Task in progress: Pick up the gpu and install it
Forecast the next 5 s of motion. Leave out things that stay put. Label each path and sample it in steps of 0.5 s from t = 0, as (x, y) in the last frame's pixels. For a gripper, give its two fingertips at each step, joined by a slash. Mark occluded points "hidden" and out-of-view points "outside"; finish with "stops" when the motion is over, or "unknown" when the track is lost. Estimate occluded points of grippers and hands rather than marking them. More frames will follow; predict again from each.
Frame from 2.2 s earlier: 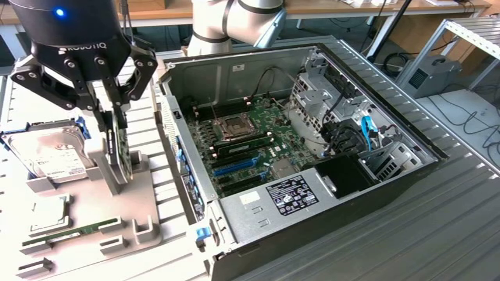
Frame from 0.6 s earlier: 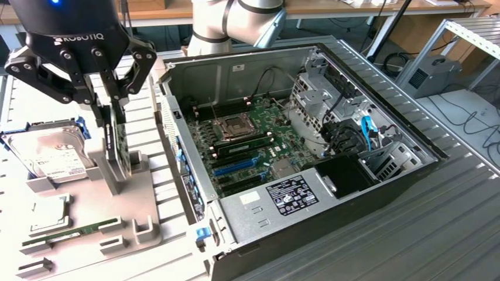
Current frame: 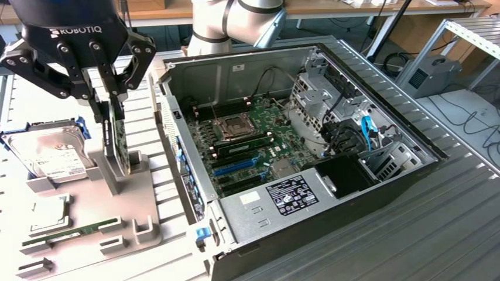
graphics card: (112, 133) (112, 132) (111, 130) (111, 129) (114, 128) (116, 127) (120, 127) (124, 126) (128, 125) (130, 125) (132, 124)
gripper: (119, 117)/(105, 119) (119, 114)/(104, 116) (118, 112)/(103, 114) (117, 110)/(103, 113) (117, 110)/(103, 113) (119, 110)/(105, 112) (125, 109)/(111, 111) (129, 108)/(115, 110) (133, 107)/(119, 110) (135, 107)/(121, 109) (137, 107)/(123, 109)

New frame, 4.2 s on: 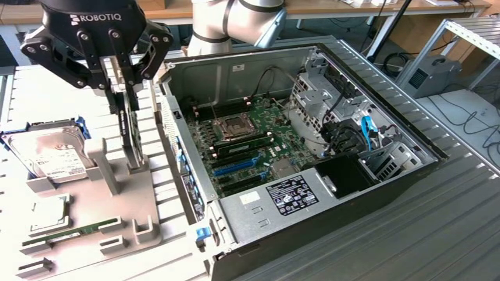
graphics card: (129, 125) (131, 124) (133, 124) (136, 123) (139, 123) (141, 122) (143, 122) (145, 121) (147, 121) (149, 121) (151, 120)
gripper: (133, 107)/(119, 109) (135, 107)/(122, 109) (138, 106)/(124, 109) (140, 106)/(127, 108) (143, 105)/(130, 108) (145, 105)/(132, 107) (147, 105)/(134, 107) (149, 104)/(136, 106) (151, 104)/(138, 106) stops

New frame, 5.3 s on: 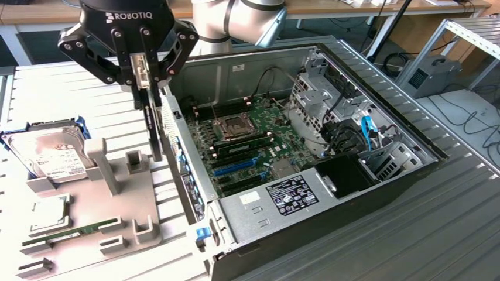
graphics card: (152, 120) (154, 120) (156, 119) (159, 118) (161, 118) (164, 117) (166, 117) (169, 116) (173, 116) (177, 115) (180, 114)
gripper: (156, 103)/(143, 105) (157, 103)/(144, 105) (159, 102)/(146, 105) (162, 102)/(149, 104) (164, 101)/(151, 104) (166, 101)/(154, 103) (169, 101)/(156, 103) (172, 100)/(159, 102) (175, 100)/(162, 102) (179, 99)/(166, 101) (183, 98)/(170, 100)

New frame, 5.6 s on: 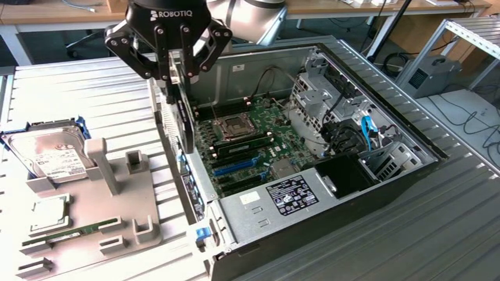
graphics card: (184, 113) (187, 113) (190, 112) (194, 112) (198, 111) (201, 110) (204, 110) (207, 109) (211, 109) (215, 108) (220, 108)
gripper: (186, 98)/(174, 100) (189, 97)/(177, 99) (192, 97)/(180, 98) (195, 96)/(184, 98) (199, 95)/(187, 97) (202, 95)/(190, 97) (205, 94)/(194, 96) (209, 94)/(197, 96) (212, 93)/(200, 95) (216, 92)/(205, 94) (220, 92)/(209, 94)

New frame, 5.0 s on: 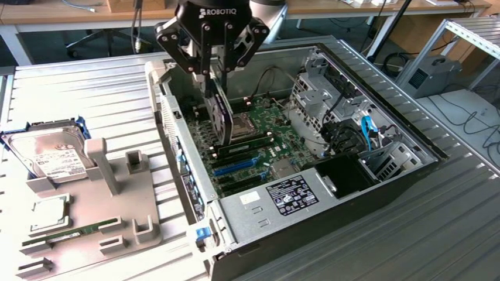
graphics card: (220, 108) (224, 107) (228, 106) (231, 106) (236, 105) (250, 103) (263, 99) (269, 98) stops
gripper: (220, 92)/(209, 94) (224, 91)/(213, 93) (228, 91)/(217, 93) (231, 91)/(220, 93) (234, 91)/(223, 93) (249, 90)/(239, 91) (262, 85)/(253, 86) (268, 85)/(259, 87) stops

